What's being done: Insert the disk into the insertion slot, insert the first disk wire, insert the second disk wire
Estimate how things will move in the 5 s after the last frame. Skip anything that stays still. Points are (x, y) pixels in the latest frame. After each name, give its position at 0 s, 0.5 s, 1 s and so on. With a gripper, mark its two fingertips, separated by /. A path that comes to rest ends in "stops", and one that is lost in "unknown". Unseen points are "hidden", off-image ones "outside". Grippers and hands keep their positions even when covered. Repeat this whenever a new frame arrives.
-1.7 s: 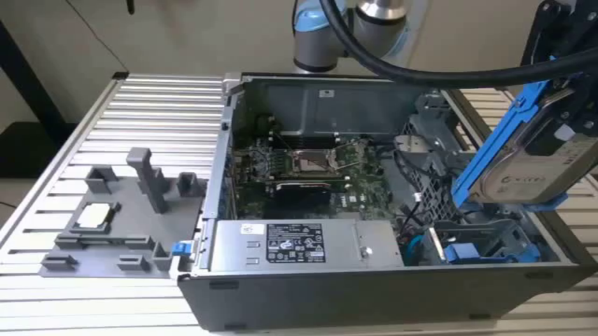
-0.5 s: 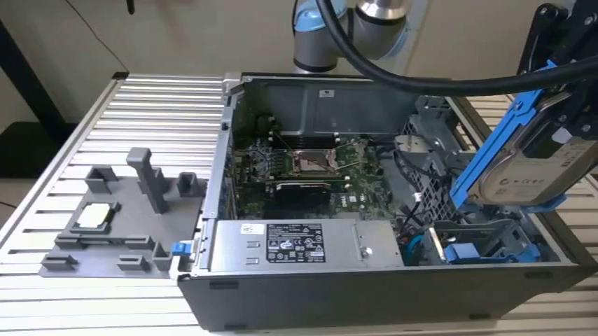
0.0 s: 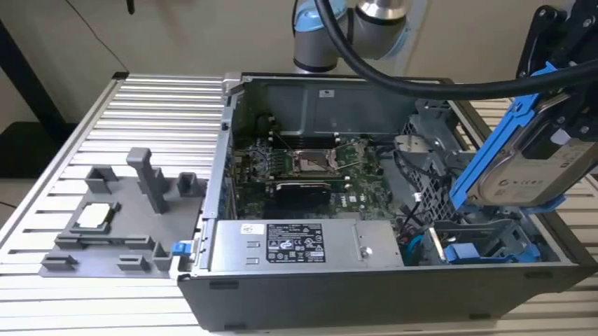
hard disk in blue caddy: (542, 149) (541, 151) (539, 153) (537, 156) (534, 160) (532, 164) (529, 168) (525, 174) (523, 178) (520, 182) (517, 187)
gripper: (518, 138)/(533, 155) (516, 140)/(531, 157) (515, 142)/(529, 159) (512, 145)/(526, 162) (509, 149)/(523, 166) (507, 152)/(520, 169) (503, 157)/(516, 174) (500, 162)/(513, 179) (499, 166)/(511, 183) (497, 170)/(509, 187) (495, 173)/(506, 190)

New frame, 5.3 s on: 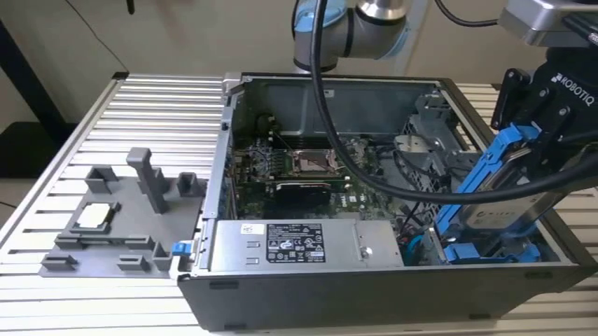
hard disk in blue caddy: (516, 189) (514, 192) (512, 195) (510, 198) (508, 202) (504, 207) (500, 212) (496, 216) (492, 222) (481, 236) (473, 245)
gripper: (493, 175)/(505, 192) (492, 178)/(503, 194) (492, 179)/(503, 196) (490, 183)/(501, 199) (487, 186)/(498, 203) (484, 191)/(494, 208) (480, 196)/(489, 213) (476, 201)/(485, 217) (472, 206)/(481, 222) (470, 203)/(483, 227) (475, 194)/(490, 221)

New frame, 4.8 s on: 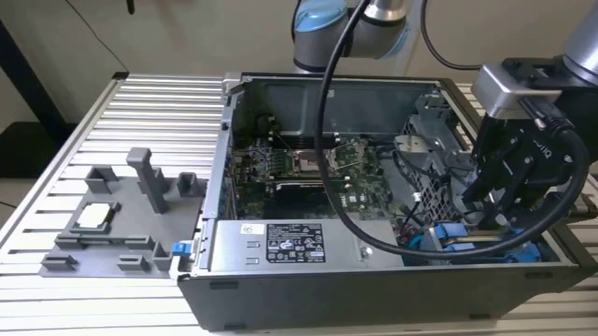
gripper: (472, 198)/(486, 225) (480, 188)/(496, 215) (483, 185)/(499, 211) (493, 182)/(510, 209) (502, 178)/(519, 204) (500, 172)/(517, 198) (499, 174)/(516, 199) (496, 173)/(513, 198) (498, 172)/(516, 196) (498, 170)/(516, 194) (495, 168)/(512, 192)

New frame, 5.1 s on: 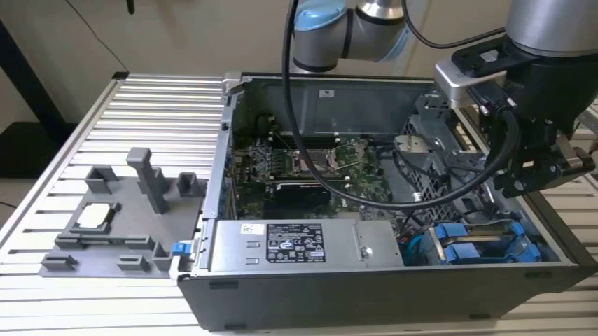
gripper: (494, 168)/(511, 191) (493, 169)/(511, 192) (493, 170)/(511, 193) (495, 173)/(509, 191) (497, 176)/(507, 189) (500, 179)/(505, 186) (500, 180)/(505, 186) (498, 182)/(502, 188) (493, 185)/(497, 191) (497, 187)/(501, 193) (502, 190)/(506, 196)

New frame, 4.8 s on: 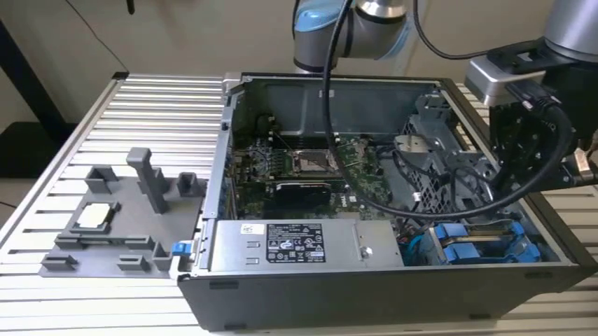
gripper: (500, 189)/(505, 195) (504, 192)/(508, 197) (502, 193)/(507, 199) (500, 194)/(504, 200) (499, 195)/(504, 201) (498, 196)/(503, 202) (500, 201)/(504, 207) (500, 205)/(505, 211) (500, 205)/(505, 211) (499, 207)/(503, 213) (496, 209)/(500, 215)

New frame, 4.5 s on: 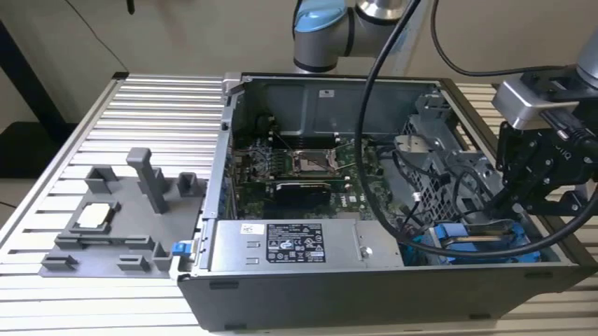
gripper: (499, 207)/(503, 213) (496, 209)/(500, 215) (495, 211)/(499, 218) (495, 213)/(499, 219) (495, 214)/(499, 220) (494, 215)/(498, 222) (494, 217)/(498, 223) (494, 218)/(498, 225) (494, 221)/(498, 228) (497, 213)/(504, 224) (504, 205)/(511, 217)

